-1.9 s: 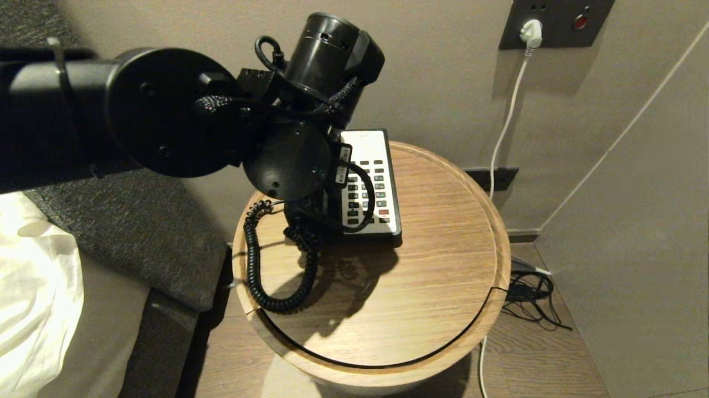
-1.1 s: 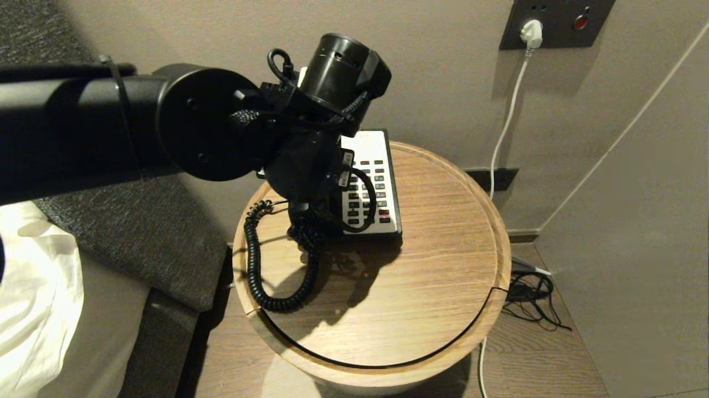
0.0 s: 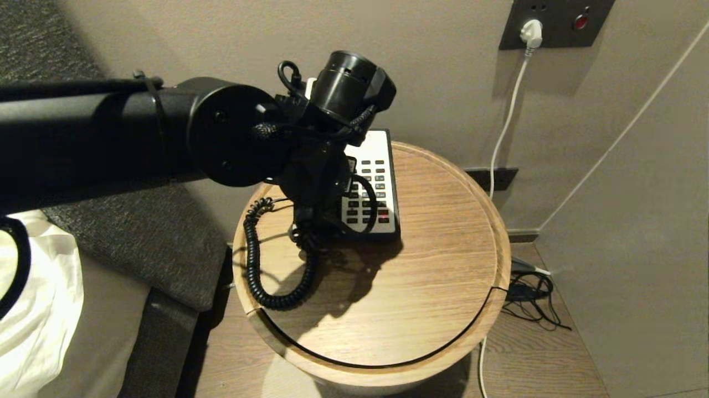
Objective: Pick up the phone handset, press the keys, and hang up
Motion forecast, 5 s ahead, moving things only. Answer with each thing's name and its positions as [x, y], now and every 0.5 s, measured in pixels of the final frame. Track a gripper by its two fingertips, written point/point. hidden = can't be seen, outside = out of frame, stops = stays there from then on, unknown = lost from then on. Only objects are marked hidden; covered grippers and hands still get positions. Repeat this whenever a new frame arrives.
robot's left gripper: [297, 164]/[321, 169] [302, 164]/[336, 171] [291, 159]/[345, 169] [282, 146]/[334, 151] [234, 143]/[237, 143] [161, 176]/[164, 175] [107, 192]/[111, 190] [87, 205]/[91, 203] [85, 212]/[88, 211] stops
robot's right gripper: outside outside outside outside outside outside [491, 187]/[492, 188] [406, 203]/[408, 204] [391, 216]/[393, 216] stops

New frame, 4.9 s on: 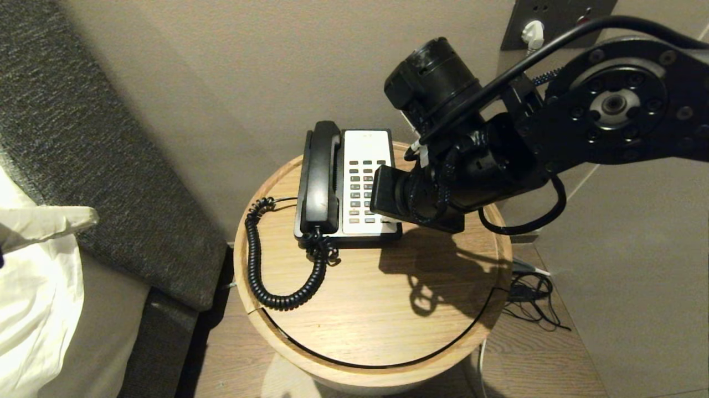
robot's left gripper: [85, 214]/[88, 213] [87, 217]/[90, 216] [90, 220]/[93, 219] [88, 222]/[92, 221] [88, 223]/[91, 222] [88, 224]/[91, 223] [89, 225]/[92, 223] [89, 227]/[93, 226] [95, 232]/[98, 231] [97, 236]/[100, 235] [37, 286]/[41, 284]
robot's right gripper: [386, 215]/[388, 215] [385, 217]/[386, 217] [388, 211]/[390, 212] [387, 210]/[389, 211] [385, 216]/[386, 217] [384, 218]/[385, 218] [388, 211]/[389, 212] [386, 214]/[388, 214] [384, 219]/[386, 219] [395, 209]/[396, 209] [466, 200]/[468, 201]

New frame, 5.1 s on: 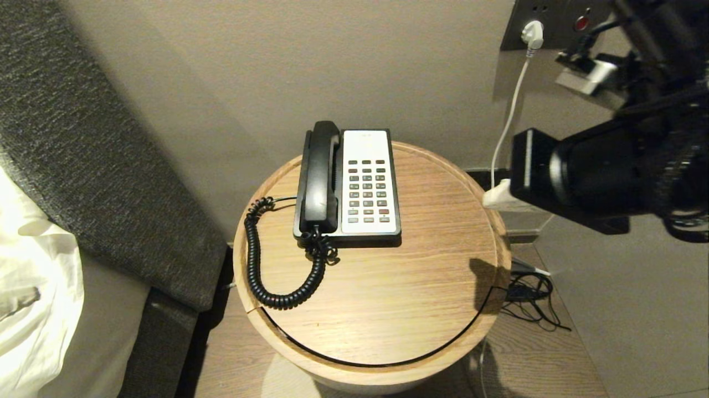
robot's left gripper: [20, 294]/[24, 292] outside outside outside outside outside outside outside outside stops
robot's right gripper: [487, 201]/[489, 201] outside outside outside outside outside outside outside outside stops

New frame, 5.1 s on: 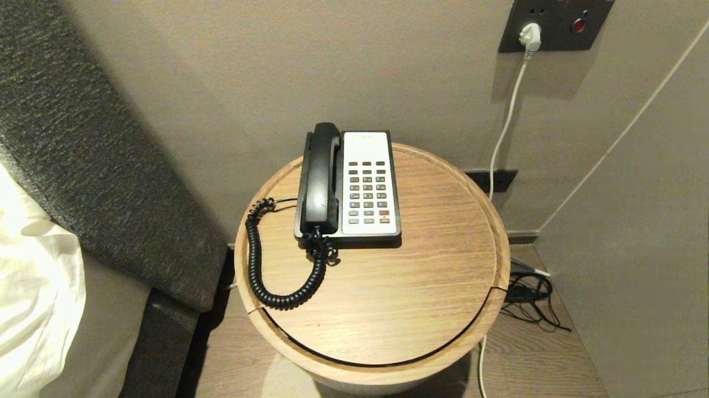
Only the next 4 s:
black phone handset: [319, 178] [319, 178] [319, 178] [321, 181] [325, 191] [329, 202] [332, 212] stops

